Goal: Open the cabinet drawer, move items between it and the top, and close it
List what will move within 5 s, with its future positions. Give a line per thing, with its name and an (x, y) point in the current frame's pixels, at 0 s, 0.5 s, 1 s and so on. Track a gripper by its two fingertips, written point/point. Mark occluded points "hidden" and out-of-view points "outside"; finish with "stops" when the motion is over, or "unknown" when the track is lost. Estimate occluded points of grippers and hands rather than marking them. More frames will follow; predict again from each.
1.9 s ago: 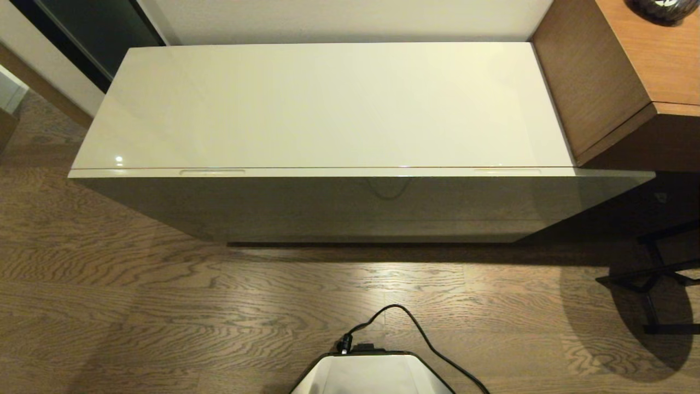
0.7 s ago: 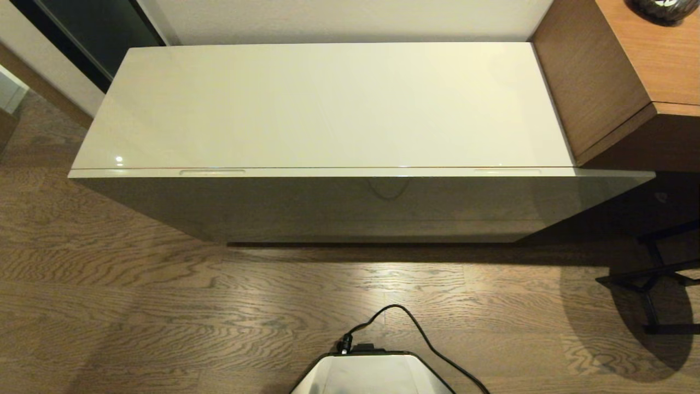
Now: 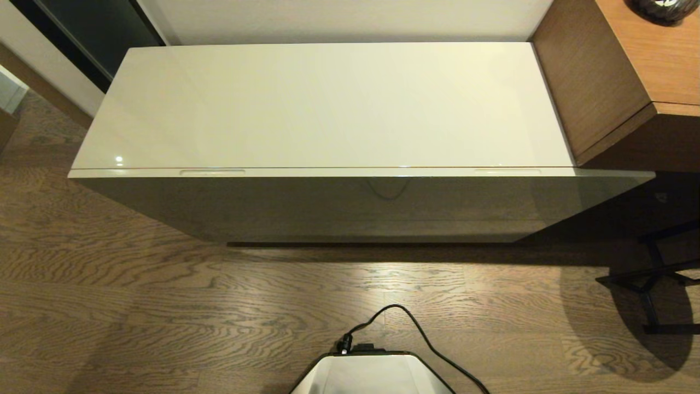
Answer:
robot's left gripper: outside outside outside (136, 211)/(138, 210) (212, 175)/(214, 175) (214, 179)/(216, 178) (216, 184)/(218, 184) (208, 163)/(210, 163) (213, 174)/(215, 173) (219, 193)/(221, 193) (220, 224)/(222, 224)

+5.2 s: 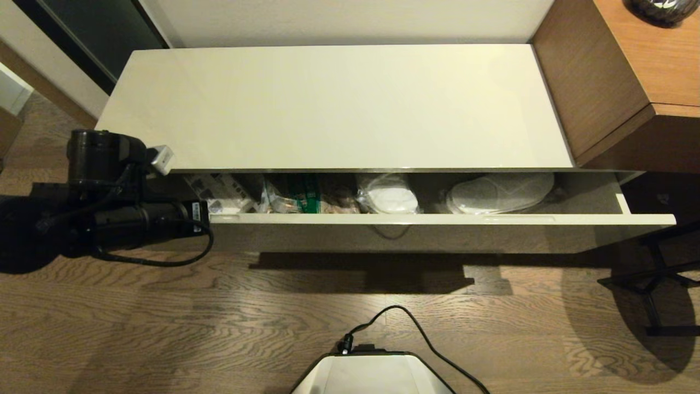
white cabinet drawer: (361, 204) (361, 226) (361, 257) stops
white and blue tissue pack: (218, 186) (207, 225) (202, 259) stops
robot's left gripper: (217, 243)/(219, 243) (197, 285)/(199, 285) (140, 319)/(143, 319) (130, 313)/(133, 313) (138, 303)/(141, 303) (116, 232)/(119, 231) (84, 217)/(87, 216) (79, 205)/(82, 205) (88, 179)/(91, 178) (132, 180)/(135, 180) (142, 204)/(171, 198)

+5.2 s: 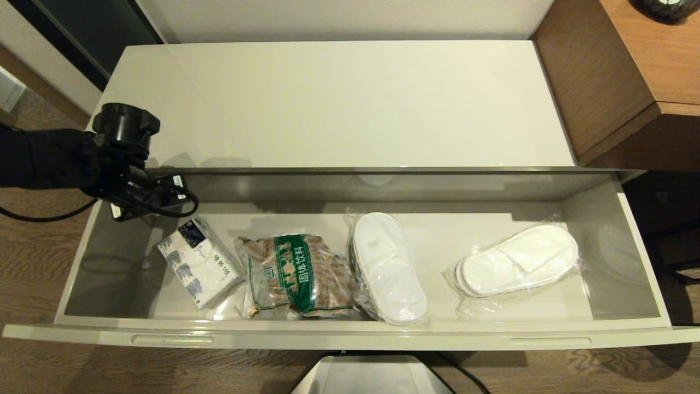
robot's left gripper: (150, 215)/(186, 205) (172, 225)/(214, 209) (177, 231)/(220, 212) (169, 218)/(214, 197) (145, 203)/(195, 181) (145, 227)/(196, 206) (155, 236)/(203, 215) (155, 236)/(203, 215) (149, 235)/(197, 212) (144, 247)/(193, 222) (159, 262)/(203, 234)

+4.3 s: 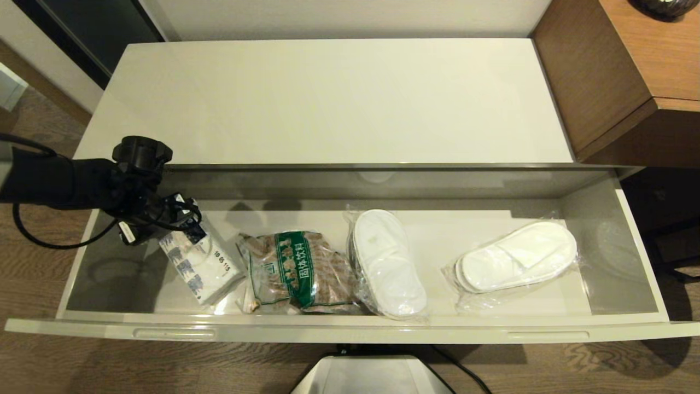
robot's left gripper: (146, 241)/(194, 216) (149, 260)/(196, 234) (172, 256)/(212, 229) (174, 255)/(212, 229) (169, 254)/(209, 230) (167, 264)/(206, 240) (167, 267)/(205, 243) (162, 263)/(204, 239) (164, 268)/(207, 244) (167, 270)/(210, 247) (178, 262)/(201, 250)

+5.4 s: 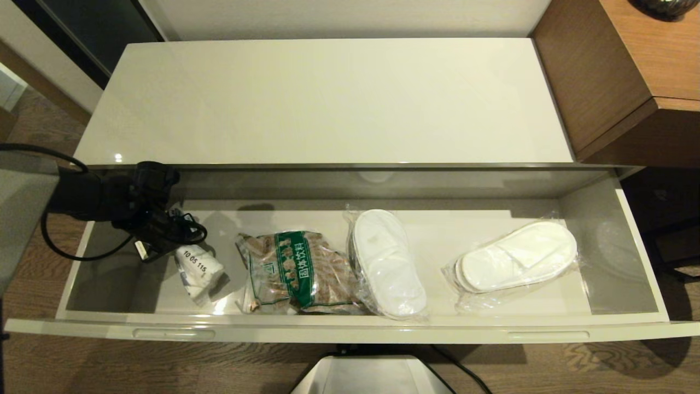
white and blue tissue pack: (194, 256) (168, 236) (157, 211) (157, 151) (166, 93) (183, 96) (198, 99) (202, 103) stops
robot's left gripper: (177, 253)/(190, 246) (154, 238)/(169, 230) (145, 218)/(162, 209) (140, 157)/(158, 148) (163, 92)/(179, 84) (180, 101)/(195, 96) (171, 102)/(208, 89) (156, 90)/(202, 71) (121, 72)/(176, 47) (135, 102)/(176, 94) (69, 204)/(73, 204)

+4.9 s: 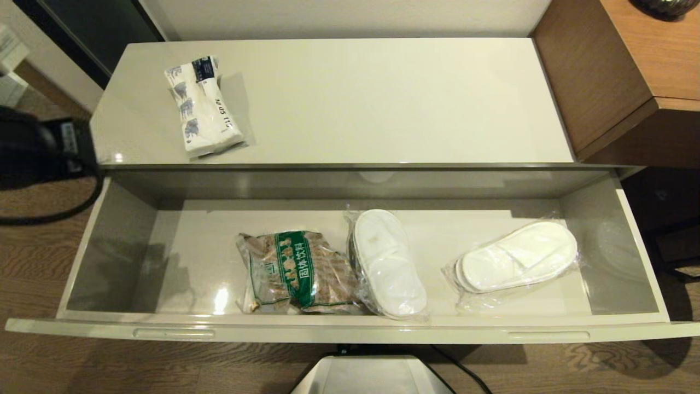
robot's left gripper: (105, 160)/(108, 159) outside outside outside outside outside outside outside outside stops

